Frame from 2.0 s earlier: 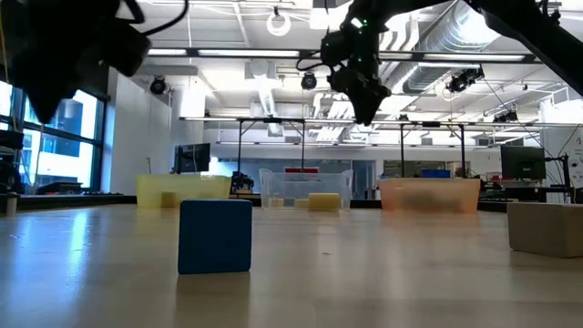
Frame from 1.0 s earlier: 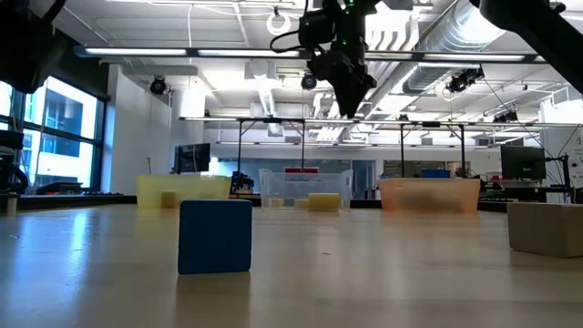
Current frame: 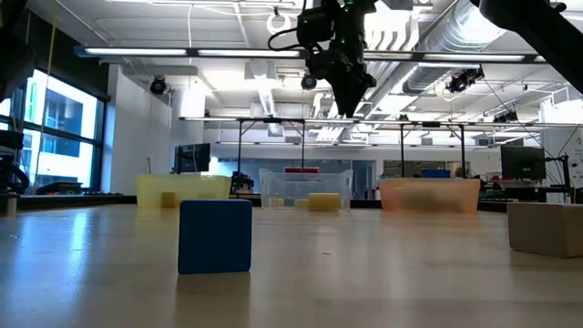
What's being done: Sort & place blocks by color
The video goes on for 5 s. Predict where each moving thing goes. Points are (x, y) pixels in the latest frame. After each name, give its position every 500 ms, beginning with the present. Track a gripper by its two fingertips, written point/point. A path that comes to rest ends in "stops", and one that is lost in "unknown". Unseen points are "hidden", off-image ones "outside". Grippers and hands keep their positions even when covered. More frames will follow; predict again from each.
yellow block: hidden hidden hidden (38, 145) (190, 109) (230, 91) (240, 74) (235, 55) (229, 36) (228, 27) (228, 19)
robot's left gripper: outside outside outside (27, 171)/(26, 159) (197, 122)/(203, 112) (234, 101)/(240, 91) (246, 81)/(250, 70) (240, 62)/(241, 51) (236, 42)/(235, 30) (235, 30)/(233, 18) (235, 25)/(233, 12)
robot's right gripper: (342, 115)/(348, 118) (342, 115)/(348, 118) (342, 115)/(348, 118) (342, 115)/(347, 118) (340, 114)/(341, 117) (313, 112)/(314, 114) (289, 99)/(285, 100) (259, 67)/(259, 70) (240, 26)/(241, 34) (228, 17)/(231, 25) (222, 11)/(226, 17)

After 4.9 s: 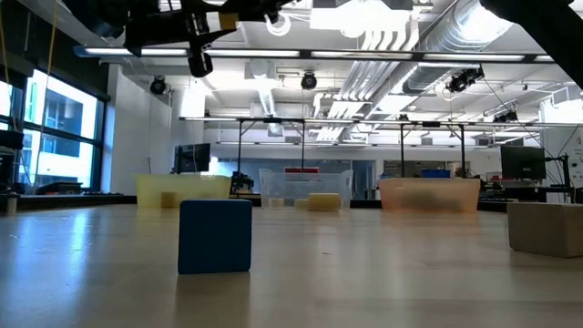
yellow block: (229, 20) (227, 15) (226, 13) (229, 17) (241, 32) (275, 75) (300, 138) (314, 175) (311, 190) stops
robot's left gripper: (236, 26)/(233, 12) (234, 21)/(231, 8) (233, 18)/(230, 4) (236, 25)/(232, 6) (240, 38)/(237, 15) (240, 50)/(239, 29) (236, 77)/(240, 59) (232, 93)/(239, 77) (230, 101)/(236, 86) (220, 112)/(224, 99) (220, 112)/(224, 99)
robot's right gripper: (222, 11)/(227, 18) (219, 9)/(223, 15) (223, 16)/(226, 20) (227, 23)/(230, 26) (241, 41)/(244, 43) (273, 80)/(276, 81) (296, 140)/(299, 141) (308, 178)/(313, 180) (306, 179)/(319, 181) (291, 140)/(306, 145) (312, 137)/(326, 140)

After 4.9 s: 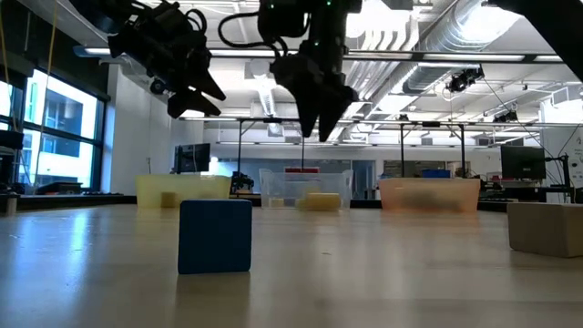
tan wooden block: (549, 230) (549, 230) (549, 230) (549, 230) (549, 230) (549, 230) (549, 230) (548, 229) (543, 228) (469, 203) (356, 160)
robot's left gripper: (220, 113)/(224, 100) (225, 108)/(229, 93) (226, 109)/(231, 92) (223, 107)/(231, 88) (213, 95)/(221, 71) (199, 82)/(207, 53) (195, 78)/(203, 48) (195, 78)/(203, 48) (195, 78)/(203, 48) (196, 79)/(204, 49) (211, 92)/(219, 68)
robot's right gripper: (306, 138)/(321, 142) (361, 131)/(364, 130) (419, 143)/(410, 136) (476, 135)/(473, 131) (511, 119)/(523, 126) (532, 114)/(557, 125) (535, 180)/(561, 181) (569, 247)/outside (563, 244)/(576, 238) (516, 222)/(523, 219) (361, 172)/(366, 172)

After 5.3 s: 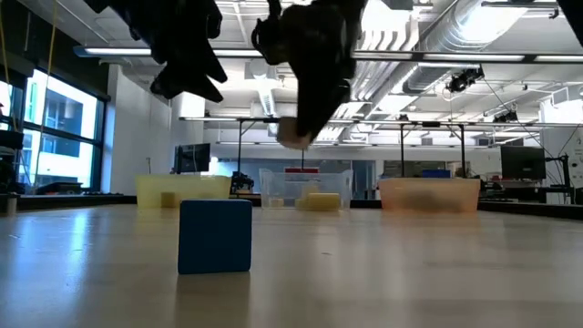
tan wooden block: (294, 133) (268, 96) (267, 81) (266, 67) (261, 54) (258, 48) (256, 52) (254, 61) (252, 67) (248, 76) (239, 95)
robot's left gripper: (221, 99)/(225, 82) (232, 103)/(231, 98) (249, 85)/(244, 85) (260, 63)/(253, 61) (262, 58)/(255, 56) (263, 54)/(257, 52) (262, 55)/(257, 53) (255, 71)/(251, 69) (254, 74)/(251, 73) (252, 78)/(249, 77) (237, 101)/(236, 102)
robot's right gripper: (304, 139)/(308, 143) (273, 95)/(275, 105) (274, 80)/(275, 92) (274, 63)/(272, 76) (265, 46)/(262, 60) (262, 43)/(260, 57) (262, 42)/(259, 59) (258, 54)/(258, 79) (253, 53)/(254, 78) (255, 60)/(257, 84) (260, 68)/(264, 90)

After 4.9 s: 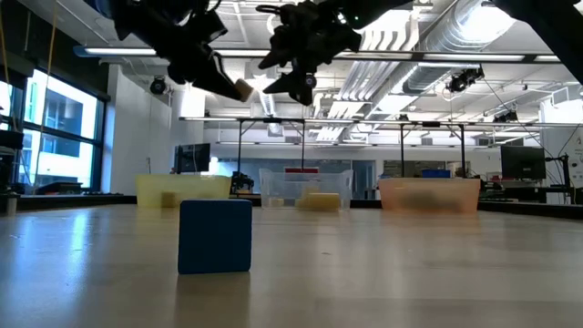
tan wooden block: (241, 90) (228, 116) (215, 142) (202, 168) (197, 190) (195, 200) stops
robot's left gripper: (242, 95)/(241, 96) (214, 123)/(215, 124) (202, 162)/(205, 162) (196, 170)/(201, 170) (194, 163)/(203, 161) (190, 119)/(199, 108) (160, 110)/(171, 97) (150, 96)/(160, 79) stops
robot's right gripper: (259, 68)/(263, 90) (255, 74)/(260, 94) (251, 75)/(259, 96) (245, 74)/(253, 94) (239, 69)/(249, 92) (228, 48)/(233, 74) (252, 20)/(247, 56) (259, 12)/(248, 54) (225, 76)/(214, 108) (224, 156)/(208, 172) (226, 237)/(215, 230)

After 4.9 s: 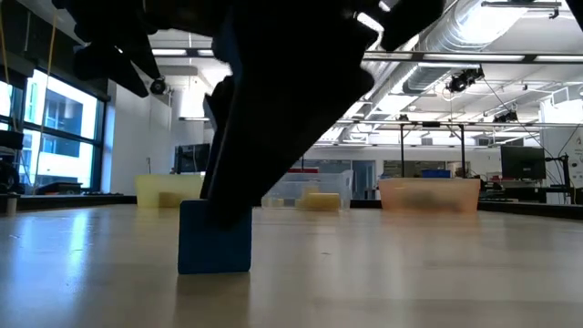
blue block: (215, 237) (223, 215) (243, 153) (273, 128) (319, 118) (367, 124) (399, 143) (412, 164) (410, 200) stops
robot's left gripper: (147, 95)/(157, 79) (146, 96)/(155, 81) (155, 98)/(163, 87) (170, 87)/(177, 80) (180, 74)/(186, 69) (181, 73)/(188, 69) (181, 74)/(188, 69) (181, 74)/(189, 68) (181, 74)/(190, 67) (188, 67)/(196, 59) (182, 63)/(186, 51)
robot's right gripper: (224, 223)/(211, 220) (228, 230)/(223, 229) (248, 154)/(248, 157) (274, 129)/(277, 131) (312, 119)/(317, 118) (363, 128)/(369, 126) (393, 138)/(398, 135) (410, 167)/(415, 166) (407, 175)/(420, 175) (374, 146)/(388, 151) (325, 94)/(339, 104)

